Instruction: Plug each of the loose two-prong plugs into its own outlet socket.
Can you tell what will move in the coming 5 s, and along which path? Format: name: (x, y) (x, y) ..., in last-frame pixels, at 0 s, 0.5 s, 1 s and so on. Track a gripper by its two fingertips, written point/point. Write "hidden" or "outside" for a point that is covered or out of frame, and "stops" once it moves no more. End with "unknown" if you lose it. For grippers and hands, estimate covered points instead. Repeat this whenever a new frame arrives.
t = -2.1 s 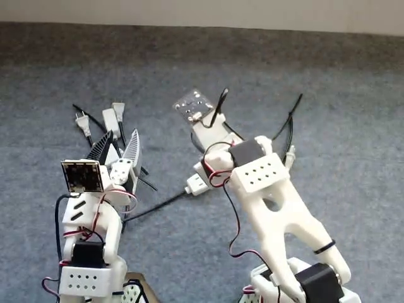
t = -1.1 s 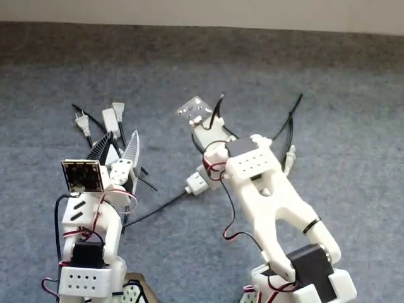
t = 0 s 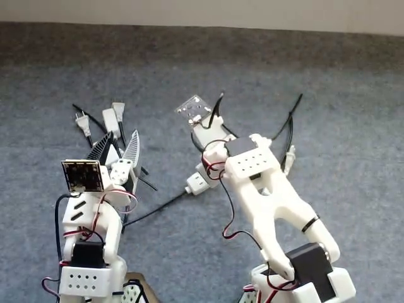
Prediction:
white outlet socket with black cord: (202, 181) (204, 183) (207, 186) (209, 188) hidden hidden hidden (206, 187) hidden hidden (311, 78)
white two-prong plug with black cord: hidden hidden hidden hidden hidden hidden hidden hidden (184, 147) (211, 139) (263, 100)
right gripper: (202, 179)/(215, 169) (203, 180)/(216, 170) (205, 180)/(218, 171) (205, 181)/(219, 173) (202, 180)/(218, 177) (199, 179)/(217, 181) (198, 177)/(216, 183) (200, 171)/(219, 177) (196, 161)/(215, 163) (225, 145)/(244, 144) (281, 104)/(299, 101)

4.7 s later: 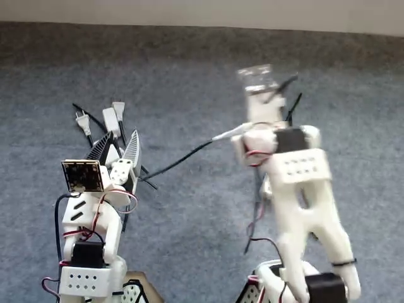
white outlet socket with black cord: hidden (311, 78) (295, 73) stops
white two-prong plug with black cord: (229, 134) (287, 78) (280, 71) stops
white outlet socket with black cord: (273, 184) (273, 184) (273, 184) (273, 184) (273, 184) (273, 184) hidden hidden hidden hidden (202, 183)
right gripper: (247, 139)/(266, 136) (303, 80)/(322, 78) (288, 76)/(306, 73) (313, 62)/(334, 62) (315, 77)/(338, 80) (285, 138)/(309, 140) (268, 172)/(291, 175) (264, 176)/(284, 182) (249, 167)/(268, 172) (215, 164)/(235, 168) (214, 165)/(238, 169)

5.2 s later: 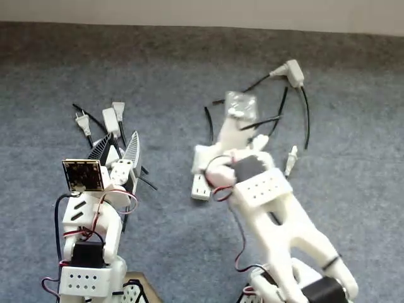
left gripper: (112, 132)/(136, 131) (112, 132)/(136, 131) (112, 132)/(136, 131) (112, 132)/(136, 131) (112, 132)/(136, 131) (112, 132)/(136, 131) (112, 132)/(136, 130) (117, 132)/(141, 130) (140, 134)/(164, 135) (157, 143)/(181, 152) (161, 144)/(186, 154)
right gripper: (213, 166)/(239, 170) (278, 162)/(301, 167) (283, 161)/(302, 163) (295, 142)/(311, 143) (298, 149)/(312, 151) (302, 156)/(312, 160) (301, 122)/(312, 124) (243, 133)/(254, 129) (211, 165)/(217, 155) (196, 168)/(201, 158) (192, 159)/(197, 148)

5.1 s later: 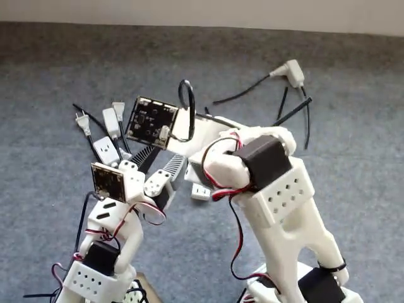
left gripper: (162, 143)/(187, 153) (154, 137)/(177, 138) (128, 135)/(151, 133) (107, 133)/(130, 129) (106, 133)/(128, 129) (107, 133)/(130, 129) (113, 137)/(137, 135) (117, 142)/(140, 141) (109, 145)/(131, 143) (88, 149)/(111, 144) (72, 152)/(95, 145)
right gripper: (191, 156)/(196, 145) (206, 146)/(212, 136) (202, 164)/(207, 153) (198, 179)/(201, 168) (194, 183)/(195, 172) (192, 174)/(193, 164) (176, 158)/(177, 147) (160, 166)/(161, 149) (163, 161)/(170, 142) (182, 143)/(197, 135) (193, 134)/(216, 137)

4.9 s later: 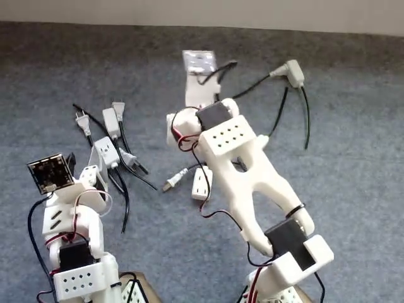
left gripper: (72, 152)/(95, 145) (71, 152)/(94, 145) (71, 152)/(94, 145) (72, 152)/(94, 145) (73, 152)/(96, 145) (75, 152)/(97, 145) (76, 151)/(98, 145) (76, 151)/(98, 145) (76, 151)/(98, 145) (78, 151)/(100, 144) (87, 149)/(109, 143)
right gripper: (196, 129)/(220, 129) (182, 152)/(203, 162) (170, 166)/(190, 178) (169, 172)/(185, 184) (166, 169)/(180, 179) (164, 166)/(175, 175) (161, 164)/(171, 171) (158, 160)/(168, 166) (152, 134)/(162, 140) (153, 107)/(164, 110) (179, 70)/(191, 65)

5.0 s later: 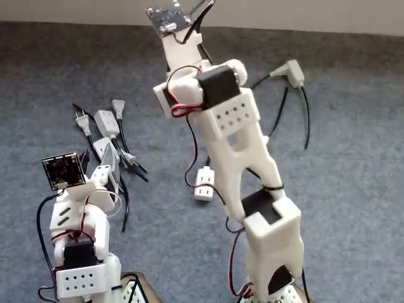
white two-prong plug with black cord: hidden (177, 92) (184, 129) (177, 135) (173, 123) (177, 132) (179, 144) (182, 148) (186, 152) (186, 153) (184, 151)
left gripper: (87, 149)/(109, 143) (87, 149)/(109, 143) (129, 147)/(152, 146) (154, 147)/(176, 153) (164, 146)/(185, 157) (166, 144)/(184, 156) (166, 142)/(185, 157) (165, 141)/(184, 156) (164, 141)/(183, 155) (163, 139)/(181, 153) (162, 137)/(179, 152)
right gripper: (179, 70)/(191, 65) (172, 104)/(188, 93) (175, 138)/(193, 124) (167, 140)/(185, 128) (164, 126)/(181, 117) (167, 135)/(184, 129) (169, 147)/(187, 141) (175, 152)/(191, 146) (180, 157)/(195, 150) (183, 160)/(197, 153) (182, 161)/(197, 151)

